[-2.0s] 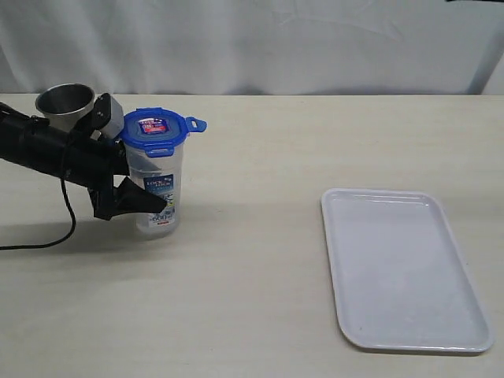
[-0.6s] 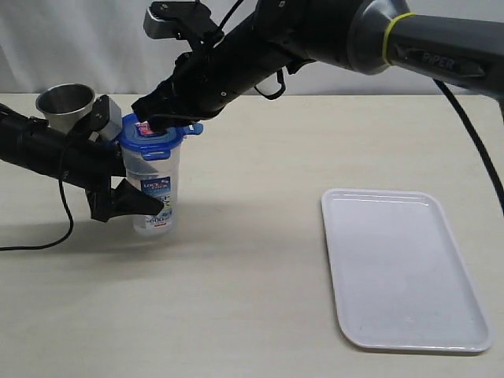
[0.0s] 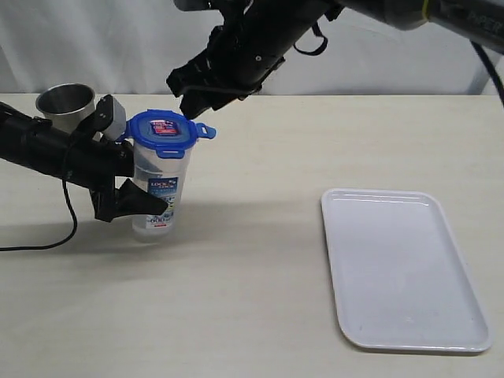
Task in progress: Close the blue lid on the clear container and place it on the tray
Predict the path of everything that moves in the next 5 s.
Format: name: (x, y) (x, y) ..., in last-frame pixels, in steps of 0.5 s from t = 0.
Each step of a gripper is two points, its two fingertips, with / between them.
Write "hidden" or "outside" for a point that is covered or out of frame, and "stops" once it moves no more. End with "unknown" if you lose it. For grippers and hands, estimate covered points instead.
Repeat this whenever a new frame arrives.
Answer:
robot's right gripper: (184, 108)/(212, 99) (159, 138)/(190, 137) (150, 145)/(172, 149) (165, 128)/(188, 123) (168, 122)/(177, 99) (158, 172)/(158, 138) (167, 180)/(166, 147) (161, 193)/(162, 154) (160, 184)/(161, 141) (175, 135)/(177, 104) (170, 166)/(171, 138)

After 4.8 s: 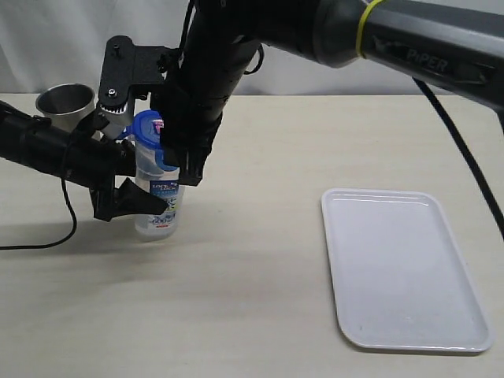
clear container with blue lid: (161, 172) (155, 171) (150, 169) (148, 165) (147, 164) (146, 164) (147, 162) (147, 159) (150, 161) (152, 165) (155, 143)
robot's left gripper: (159, 177)/(163, 208) (158, 176)/(162, 207) (155, 175)/(159, 206) (153, 172)/(159, 203) (151, 171)/(157, 201) (151, 170)/(157, 200) (153, 167)/(160, 203) (155, 154)/(168, 186) (155, 158)/(166, 188) (154, 172)/(160, 204) (154, 153)/(157, 187)
robot's right gripper: (170, 162)/(171, 134) (168, 171)/(167, 143) (158, 179)/(154, 150) (158, 181)/(153, 154) (153, 178)/(148, 152) (151, 176)/(147, 150) (151, 176)/(147, 151) (149, 176)/(146, 152) (151, 172)/(148, 151) (181, 182)/(179, 145) (220, 122)/(225, 87)

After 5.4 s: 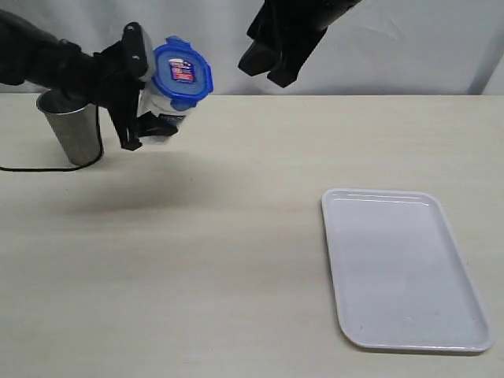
clear container with blue lid: (172, 91) (214, 102) (218, 118) (218, 134) (212, 148) (208, 158) (205, 166) (207, 167) (213, 156) (219, 149) (221, 149)
robot's left gripper: (168, 91)/(173, 130) (209, 85)/(201, 128) (221, 109)/(210, 152) (221, 121)/(208, 163) (221, 135)/(205, 175) (220, 143)/(203, 183) (220, 154)/(201, 194) (219, 160)/(199, 199) (225, 118)/(220, 158) (226, 127)/(230, 157) (226, 135)/(229, 164)
robot's right gripper: (245, 68)/(254, 35) (255, 92)/(252, 58) (246, 108)/(247, 77) (249, 120)/(251, 92) (242, 133)/(243, 112) (237, 143)/(239, 124) (234, 158)/(235, 142) (235, 164)/(236, 149) (225, 101)/(234, 76) (220, 71)/(224, 62) (222, 102)/(223, 100)

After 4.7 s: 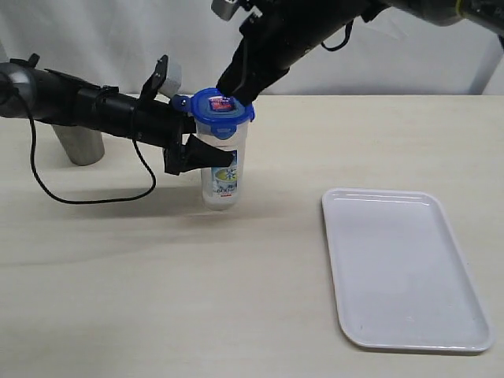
clear container with blue lid: (221, 147) (220, 150) (219, 150) (217, 150) (217, 148) (218, 147) (217, 145) (219, 143) (221, 141) (221, 126) (213, 100)
robot's left gripper: (227, 131)/(230, 160) (226, 136)/(229, 164) (220, 135)/(225, 177) (209, 134)/(214, 175) (215, 124)/(221, 163) (219, 139)/(228, 171) (219, 137)/(230, 168) (230, 138)/(245, 168) (233, 144)/(243, 168) (229, 140)/(242, 162) (216, 97)/(216, 136)
robot's right gripper: (221, 88)/(223, 86) (222, 102)/(223, 100) (221, 106)/(222, 104) (222, 107)/(223, 105) (222, 107)/(223, 105) (223, 108)/(224, 106) (223, 108)/(224, 106) (223, 108)/(224, 106) (223, 109)/(224, 107) (237, 83)/(238, 81) (260, 53)/(275, 39)

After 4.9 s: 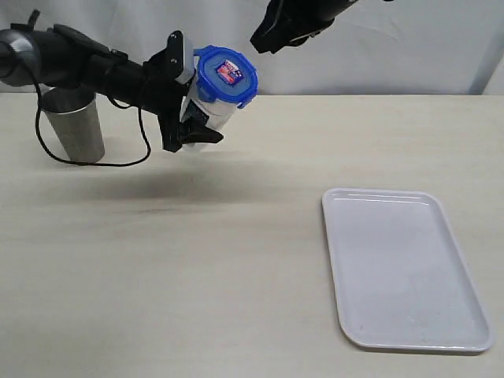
clear container with blue lid: (212, 96) (223, 121) (230, 127) (226, 126) (220, 127) (213, 130) (206, 133) (201, 137) (205, 142) (217, 144) (223, 144)
robot's left gripper: (218, 100)/(219, 138) (230, 123)/(218, 163) (235, 124)/(222, 165) (234, 124)/(221, 164) (232, 123)/(220, 163) (229, 122)/(217, 164) (223, 128)/(209, 169) (221, 131)/(206, 172) (222, 134)/(205, 175) (244, 136)/(230, 175) (250, 137)/(235, 175)
robot's right gripper: (257, 45)/(267, 34) (264, 79)/(280, 66) (273, 93)/(286, 82) (260, 111)/(270, 105) (251, 130)/(263, 121) (245, 128)/(253, 121) (235, 132)/(242, 125) (230, 134)/(236, 127) (227, 133)/(232, 126) (224, 117)/(235, 103) (266, 138)/(273, 120)

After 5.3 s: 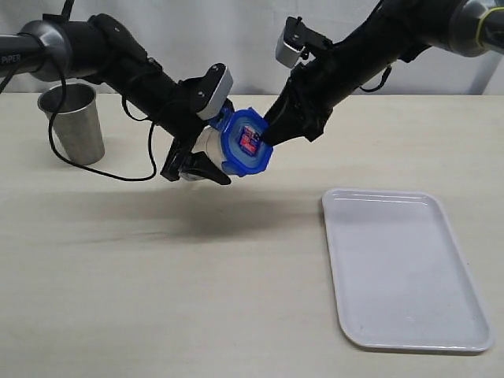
robot's left gripper: (244, 144)/(226, 182) (238, 141)/(221, 179) (235, 153)/(218, 190) (236, 142)/(217, 178) (243, 143)/(223, 179) (243, 148)/(222, 184) (247, 145)/(229, 183) (238, 126)/(240, 162) (243, 130)/(247, 162) (242, 131)/(247, 162) (237, 132)/(242, 164)
robot's right gripper: (265, 141)/(267, 123) (260, 135)/(258, 114) (268, 124)/(268, 99) (257, 147)/(255, 122) (265, 156)/(265, 134) (256, 151)/(255, 134) (257, 143)/(258, 132) (270, 121)/(279, 112) (271, 123)/(283, 117) (272, 104)/(286, 105) (237, 100)/(258, 105)

